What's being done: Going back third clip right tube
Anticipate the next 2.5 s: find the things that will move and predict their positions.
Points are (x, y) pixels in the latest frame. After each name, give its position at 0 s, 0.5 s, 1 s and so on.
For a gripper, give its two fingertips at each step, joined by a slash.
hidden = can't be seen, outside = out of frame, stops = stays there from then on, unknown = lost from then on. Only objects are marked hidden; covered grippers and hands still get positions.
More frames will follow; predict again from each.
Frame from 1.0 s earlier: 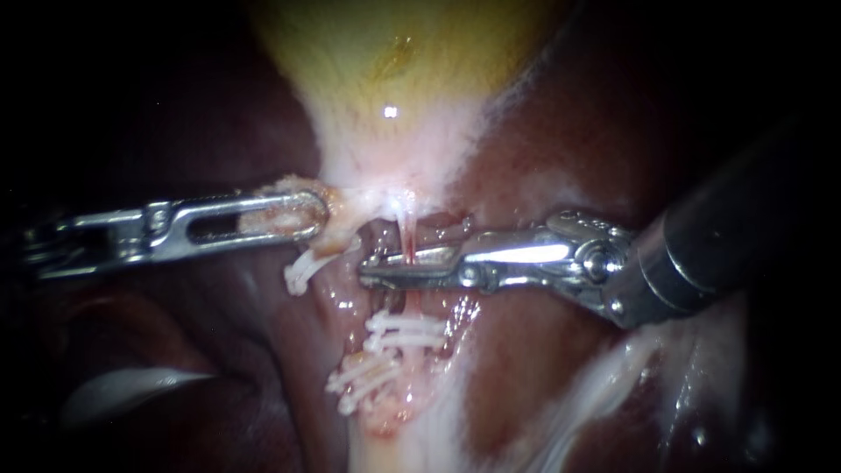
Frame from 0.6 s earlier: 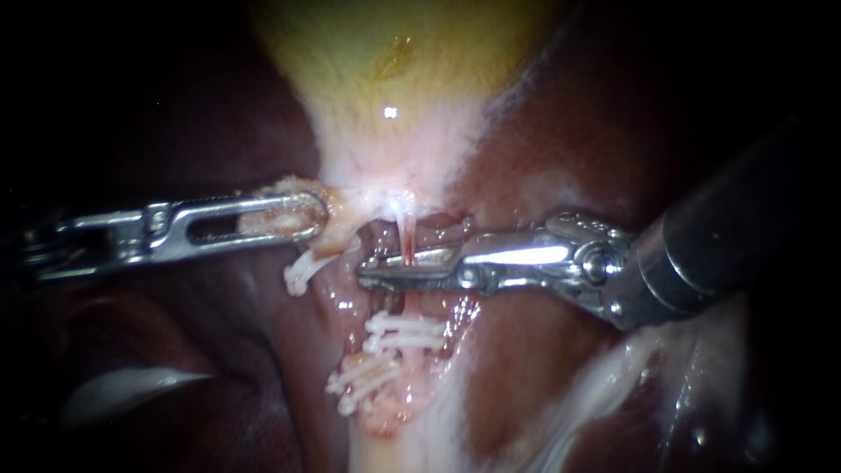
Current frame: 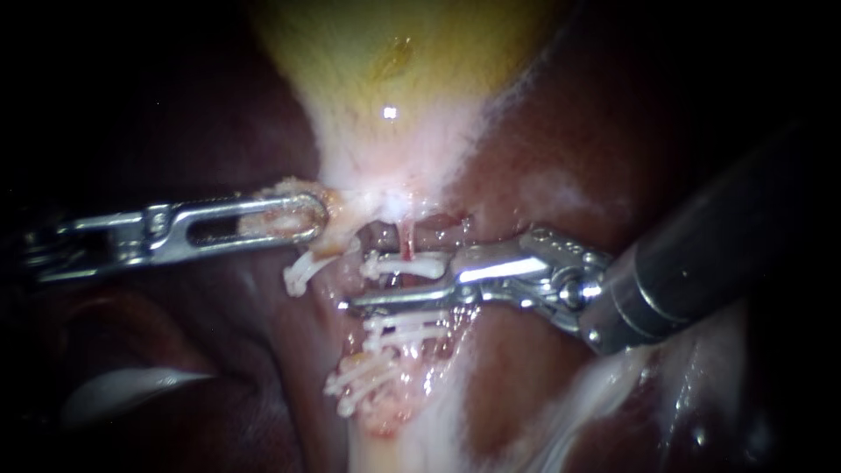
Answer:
white surgical clip: (405, 267) (409, 268) (409, 268) (411, 268) (419, 266) (423, 265)
cut duct stump with white clip: (313, 230) (313, 230) (311, 230) (314, 231) (344, 235) (363, 236)
left gripper: (327, 218)/(323, 209) (326, 218)/(322, 209) (323, 218)/(319, 209) (327, 219)/(323, 210) (366, 221)/(362, 211) (389, 222)/(385, 212)
right gripper: (367, 256)/(340, 306) (418, 235)/(407, 301) (482, 229)/(481, 309) (505, 225)/(506, 305) (509, 227)/(511, 307) (511, 229)/(514, 309)

